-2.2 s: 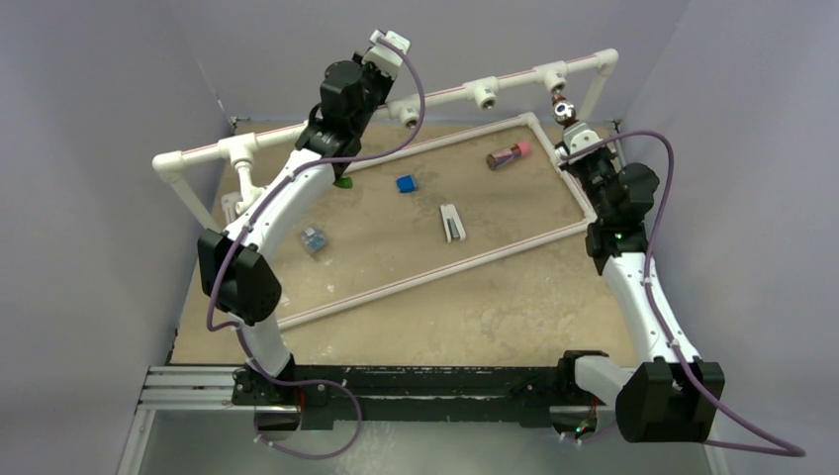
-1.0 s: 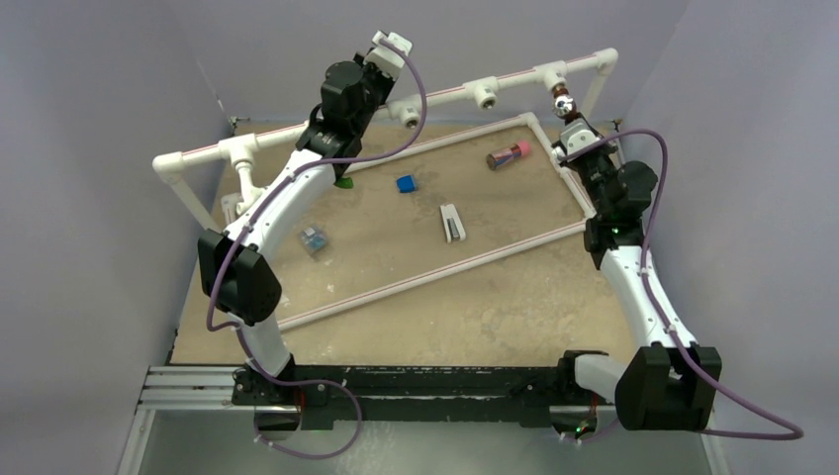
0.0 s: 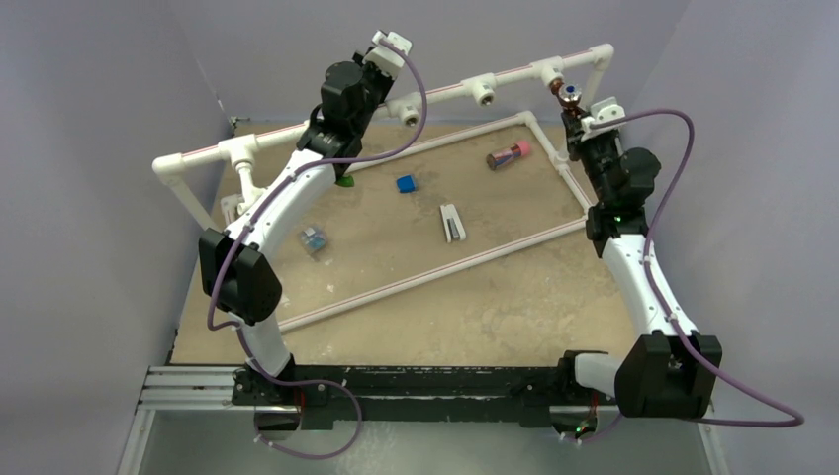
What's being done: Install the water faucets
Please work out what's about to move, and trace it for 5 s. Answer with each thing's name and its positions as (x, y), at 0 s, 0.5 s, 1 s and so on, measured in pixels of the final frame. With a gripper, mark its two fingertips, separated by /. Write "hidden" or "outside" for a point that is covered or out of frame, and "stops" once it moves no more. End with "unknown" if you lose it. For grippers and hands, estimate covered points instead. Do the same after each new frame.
brown faucet: (568, 100) (571, 100) (575, 101) (577, 104) (577, 106) (579, 106) (582, 108) stops
robot's right gripper: (564, 112)/(569, 110) (564, 111)/(568, 111) (566, 113)/(567, 115) (568, 116)/(567, 119) (572, 112)/(568, 121) (570, 111)/(567, 122) (574, 110)/(573, 115) (574, 112)/(571, 117) (576, 112)/(569, 120) (571, 114)/(564, 130) (575, 125)/(577, 140)

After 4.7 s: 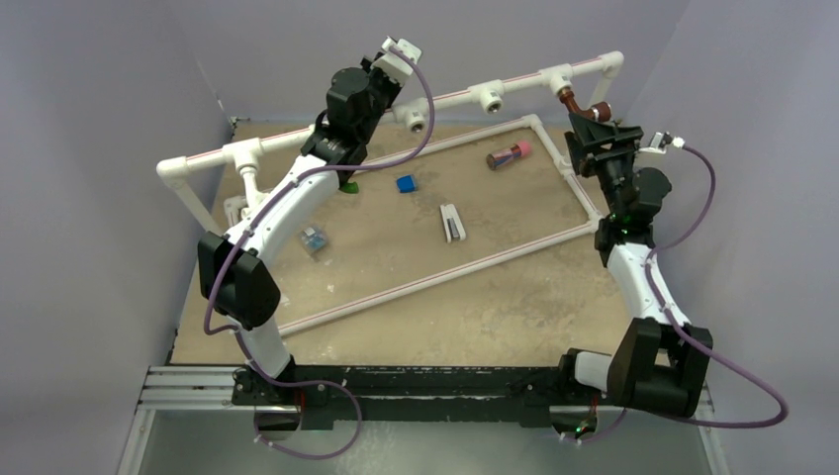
robot's right gripper: (573, 115)/(568, 132) (575, 133)/(582, 147) (579, 141)/(610, 140) (573, 150)/(606, 130) (581, 152)/(601, 132) (583, 133)/(598, 116) (586, 121)/(598, 108) (589, 115)/(598, 107) (580, 123)/(593, 116) (571, 122)/(586, 117) (563, 123)/(579, 119)

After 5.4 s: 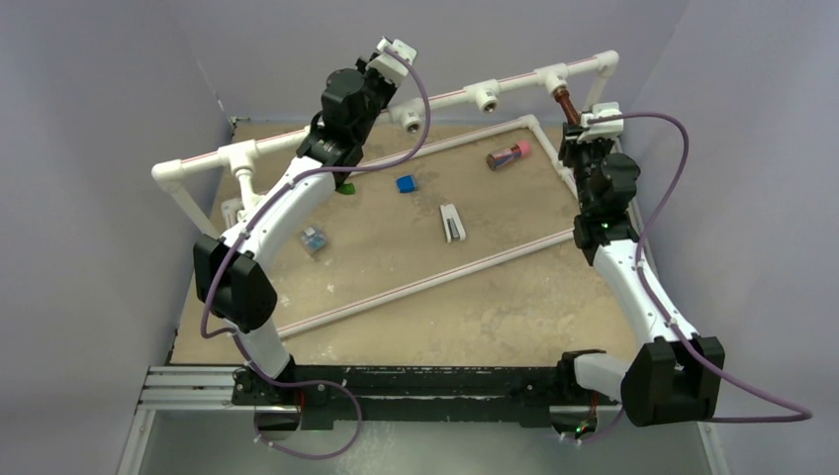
robot's left gripper: (388, 73)/(388, 73) (387, 73)/(387, 73) (383, 72)/(383, 72) (384, 74)/(384, 74) (386, 75)/(386, 75) (393, 78)/(393, 78) (393, 78)/(393, 78) (393, 78)/(393, 78) (391, 77)/(391, 77) (381, 61)/(383, 62) (363, 44)/(377, 48)
robot's right gripper: (560, 123)/(576, 121) (555, 123)/(569, 124) (549, 118)/(554, 124) (553, 116)/(549, 125) (548, 113)/(544, 131) (555, 131)/(564, 148) (548, 147)/(570, 162) (557, 152)/(595, 155) (558, 149)/(603, 127) (547, 178)/(582, 144) (563, 179)/(589, 147)

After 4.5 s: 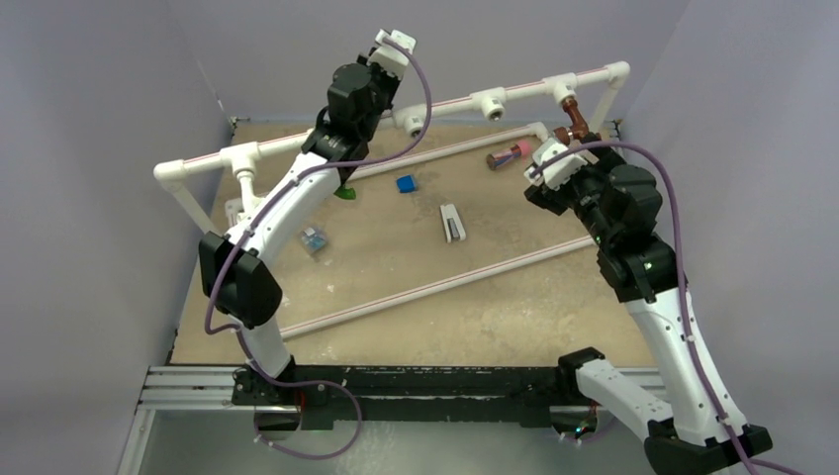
brown faucet: (574, 122) (574, 122) (574, 122) (574, 121) (574, 118) (568, 119) (553, 122) (542, 128) (545, 137) stops
white PVC pipe frame: (392, 206) (392, 206) (392, 206) (392, 206) (391, 205) (384, 206) (365, 208) (345, 212) stops
robot's left gripper: (382, 65)/(383, 66) (368, 39)/(379, 42) (345, 133)/(364, 150) (365, 188)/(378, 209) (372, 198)/(383, 221) (385, 207)/(394, 231) (393, 208)/(404, 232) (399, 214)/(412, 234) (400, 222)/(413, 240) stops
robot's right gripper: (548, 176)/(583, 143) (559, 181)/(586, 148) (564, 159)/(582, 132) (562, 145)/(575, 125) (571, 126)/(578, 117) (565, 125)/(578, 118) (541, 126)/(555, 124) (530, 133)/(536, 135) (515, 155)/(515, 164) (521, 161)/(538, 174) (542, 159)/(583, 154)

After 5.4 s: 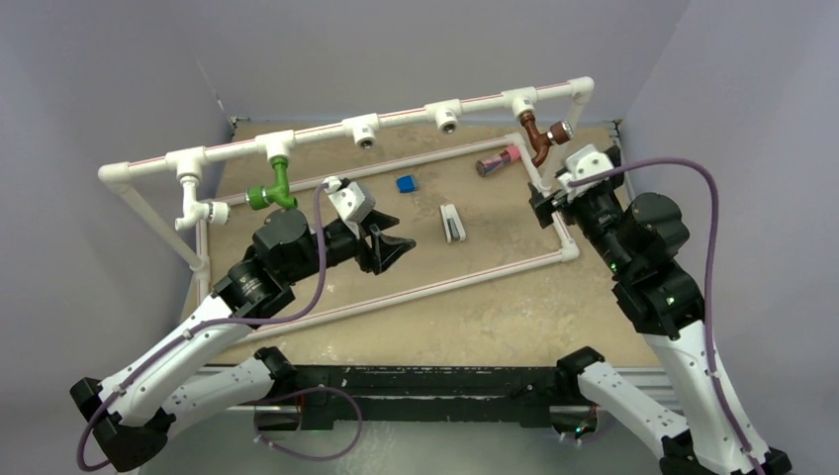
brown faucet: (545, 138) (545, 138) (545, 138) (545, 138) (545, 138) (545, 140) (535, 138) (527, 142) (524, 146) (529, 158) (530, 159)
robot's right gripper: (530, 182)/(574, 153) (557, 183)/(581, 148) (545, 161)/(553, 129) (534, 157)/(538, 127) (543, 143)/(548, 128) (545, 148)/(551, 141) (523, 149)/(534, 145) (513, 151)/(521, 152) (515, 154)/(514, 158) (523, 155)/(518, 169) (517, 177)/(542, 185)

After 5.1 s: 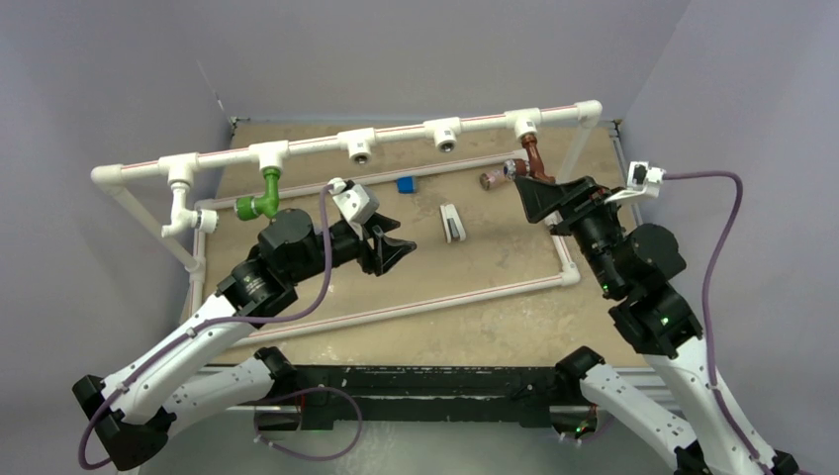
robot's right gripper: (518, 178)/(545, 185) (521, 188)/(566, 165) (526, 193)/(560, 154) (522, 177)/(551, 144) (523, 167)/(542, 148) (525, 163)/(534, 159) (516, 161)/(524, 163) (527, 152)/(525, 157) (533, 153)/(524, 168) (529, 156)/(545, 171) (546, 153)/(591, 156)

